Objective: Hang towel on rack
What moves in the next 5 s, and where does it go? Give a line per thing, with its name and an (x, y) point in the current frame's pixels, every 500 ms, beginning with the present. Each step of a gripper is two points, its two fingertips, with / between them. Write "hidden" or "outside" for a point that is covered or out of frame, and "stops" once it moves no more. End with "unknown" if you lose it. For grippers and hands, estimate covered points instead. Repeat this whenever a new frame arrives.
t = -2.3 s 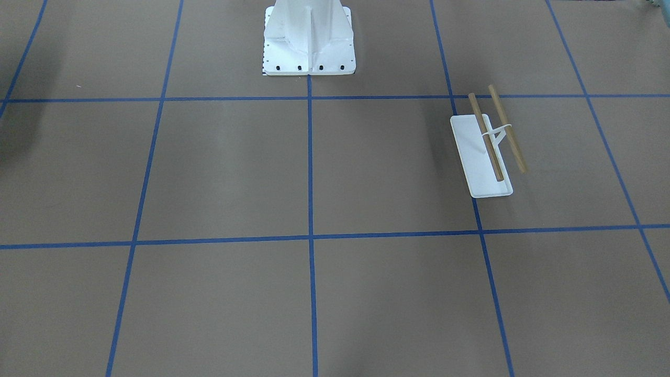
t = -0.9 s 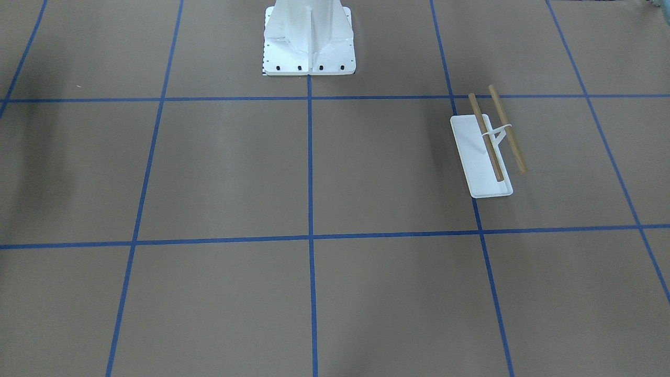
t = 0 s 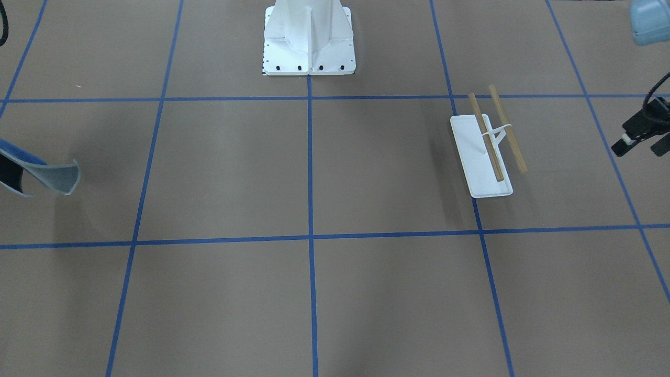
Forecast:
blue and grey towel: (31, 171) (107, 176) (182, 182) (239, 180) (288, 174) (304, 171) (306, 169) (310, 170) (323, 173) (339, 176) (373, 173)
robot's left gripper: (653, 152)/(616, 152) (533, 154)/(503, 165) (429, 124)/(403, 142) (359, 122)/(340, 144) (336, 133)/(321, 157) (330, 137)/(319, 162) (325, 147)/(317, 167) (320, 157)/(320, 158) (320, 155)/(320, 156) (336, 154)/(336, 154) (392, 134)/(392, 134)
robot's right gripper: outside (49, 121)/(48, 121) (153, 135)/(152, 135) (243, 146)/(242, 146) (290, 135)/(289, 135) (297, 126)/(297, 125) (299, 119)/(298, 119) (298, 119)/(297, 119) (299, 119)/(288, 117) (288, 115)/(244, 110) (252, 123)/(203, 118)

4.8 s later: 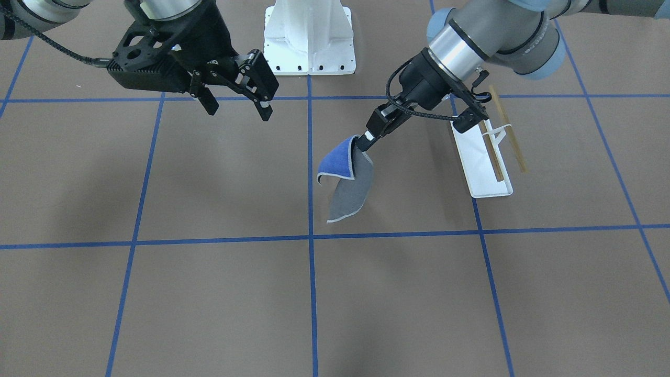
blue and grey towel: (347, 177) (400, 168) (454, 159) (490, 156) (502, 161) (508, 164) (505, 164) stops
robot's left gripper: (360, 147)/(360, 147) (434, 125)/(434, 125) (494, 120)/(494, 120) (556, 130)/(556, 130) (581, 135)/(581, 135) (587, 136)/(586, 139) (615, 137)/(613, 140) outside/(648, 155) outside outside outside
robot's right gripper: (267, 117)/(218, 113) (244, 126)/(195, 121) (207, 143)/(157, 137) (182, 153)/(132, 147) (167, 160)/(116, 154) (158, 163)/(107, 158) (134, 169)/(82, 164) (77, 175)/(21, 173) (4, 172)/outside outside outside

